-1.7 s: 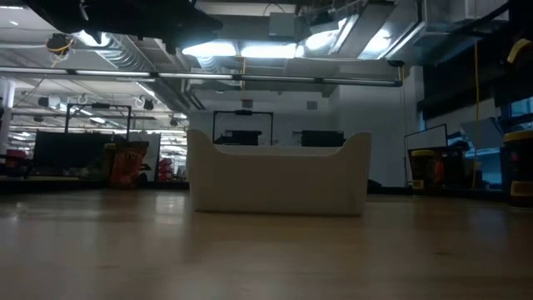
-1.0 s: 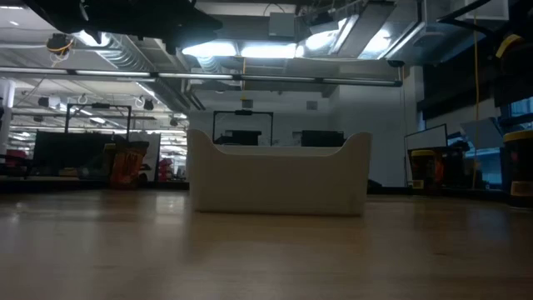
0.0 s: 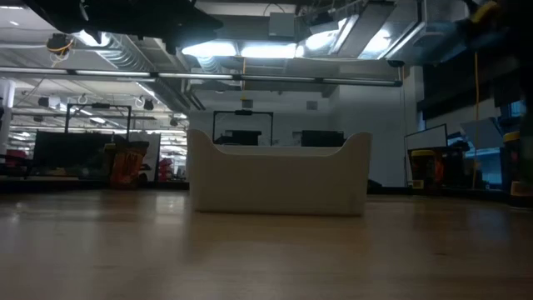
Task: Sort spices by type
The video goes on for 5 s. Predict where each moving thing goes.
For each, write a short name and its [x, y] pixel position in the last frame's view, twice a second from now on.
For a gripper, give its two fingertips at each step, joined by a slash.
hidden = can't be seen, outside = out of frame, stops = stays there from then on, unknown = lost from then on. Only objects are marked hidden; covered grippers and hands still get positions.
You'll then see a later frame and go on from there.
small glass spice jar: [530, 150] [438, 111] [370, 92] [325, 95] [295, 110] [275, 124] [269, 121] [264, 119] [261, 117] stops
robot's left gripper: [217, 34]/[222, 24] [217, 34]/[222, 24] [217, 34]/[222, 25] [217, 34]/[222, 25] [217, 34]/[222, 25] [217, 34]/[222, 25] [215, 57]/[223, 54] [226, 91]/[236, 92] [236, 110]/[246, 113] stops
robot's right gripper: [531, 112]/outside [424, 77]/[432, 83] [365, 65]/[374, 71] [321, 74]/[328, 76] [291, 97]/[299, 97] [271, 105]/[280, 106] [268, 103]/[276, 104] [267, 102]/[274, 105] [264, 100]/[272, 103] [259, 95]/[267, 98] [261, 97]/[269, 100]

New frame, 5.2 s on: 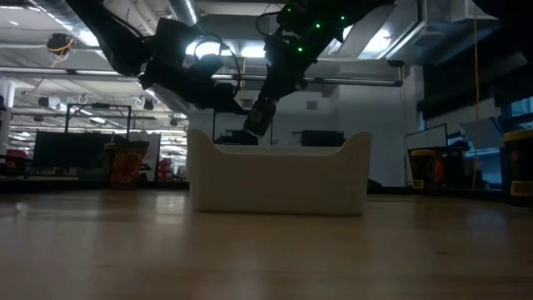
robot's right gripper: [261, 97]/[268, 101] [254, 89]/[262, 94] [254, 89]/[262, 93] [254, 125]/[262, 125] [257, 147]/[266, 146] [253, 153]/[262, 153] [253, 154]/[264, 151] [247, 137]/[260, 132] [264, 91]/[274, 93] [311, 38]/[317, 51] outside/[347, 18]

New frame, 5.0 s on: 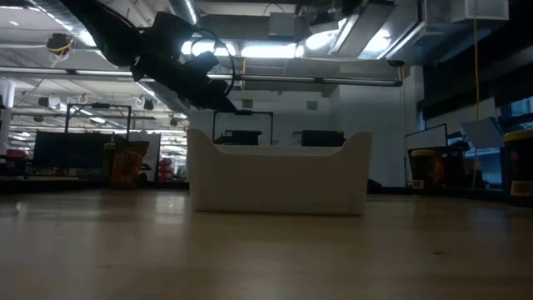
dark spice bottle with yellow lid: [524, 168] [524, 168] [524, 168] [524, 168] [524, 168] [523, 168] [517, 169] [499, 162] [436, 129] [379, 98] [328, 85]
robot's left gripper: [227, 107]/[236, 109] [235, 100]/[243, 104] [236, 97]/[245, 100] [236, 97]/[245, 100] [236, 97]/[245, 99] [236, 97]/[245, 99] [236, 97]/[245, 99] [236, 97]/[245, 99] [240, 94]/[248, 98] [264, 80]/[265, 79] [271, 67]/[271, 67]
robot's right gripper: outside/[347, 18] [417, 38]/[415, 52] [480, 75]/[492, 87] [506, 98]/[519, 105] [508, 129]/[531, 128] [514, 146]/outside [512, 160]/[529, 151] [498, 158]/[507, 151] [429, 105]/[437, 108] [378, 81]/[383, 90] [328, 75]/[331, 83]

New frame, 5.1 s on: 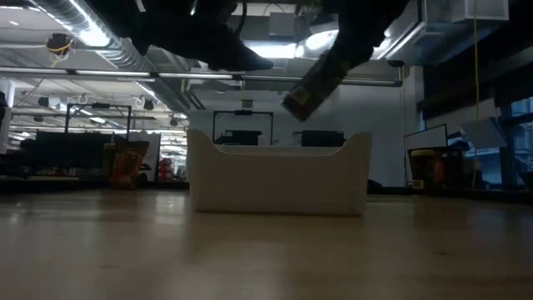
dark spice bottle with yellow lid: [318, 83] [296, 71] [290, 63] [301, 77] [321, 109] [319, 147] [318, 162] stops
robot's left gripper: [272, 65]/[271, 65] [269, 73]/[269, 73] [268, 75]/[268, 75] [263, 83]/[263, 83] [250, 81]/[250, 81] [249, 82]/[249, 82] [250, 81]/[250, 81] [250, 82]/[250, 82] [249, 83]/[249, 83] [252, 79]/[252, 79] [254, 76]/[255, 76]
robot's right gripper: [322, 73]/[325, 81] [301, 54]/[305, 63] [288, 40]/[292, 51] [297, 54]/[297, 68] [312, 100]/[308, 108] [309, 134]/[306, 137] [308, 141]/[307, 142] [307, 139]/[305, 140] [302, 75]/[301, 87] [335, 76]/[333, 83] [320, 70]/[324, 71]

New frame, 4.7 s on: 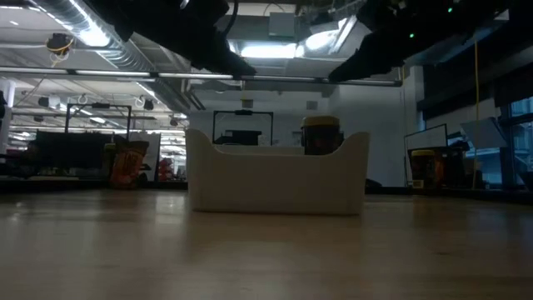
robot's left gripper: [255, 73]/[255, 73] [241, 87]/[246, 89] [187, 89]/[201, 93] [150, 99]/[167, 105] [136, 99]/[154, 105] [122, 123]/[138, 132] [114, 137]/[130, 148] [113, 144]/[128, 155] [117, 144]/[131, 155] [121, 142]/[135, 152] [116, 138]/[132, 147]
robot's right gripper: [328, 78]/[329, 81] [321, 67]/[325, 68] [320, 60]/[325, 62] [321, 66]/[327, 67] [321, 66]/[327, 67] [323, 71]/[328, 72] stops

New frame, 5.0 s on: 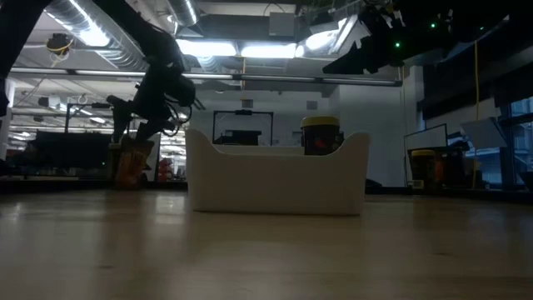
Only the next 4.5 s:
orange snack bag: [132, 164] [133, 164] [134, 165] [132, 167] [133, 175] [138, 184] stops
dark spice bottle with yellow lid: [117, 165] [118, 165] [121, 165] [123, 165] [126, 164] [131, 161] [156, 130] [201, 93] [239, 73] [267, 60]
robot's left gripper: [116, 138]/[132, 147] [113, 144]/[129, 153] [122, 149]/[139, 155] [117, 161]/[133, 167] [123, 163]/[138, 168] [125, 161]/[135, 165] [148, 125]/[158, 128] [193, 96]/[200, 93] [240, 71]/[244, 65] [273, 60]/[278, 53]
robot's right gripper: [323, 71]/[328, 72] [323, 71]/[328, 72] [323, 71]/[328, 72] [323, 72]/[328, 73] [323, 71]/[328, 72] [323, 72]/[328, 73] [323, 72]/[328, 73] [322, 68]/[326, 70] [323, 46]/[319, 55] [316, 52]/[314, 54]

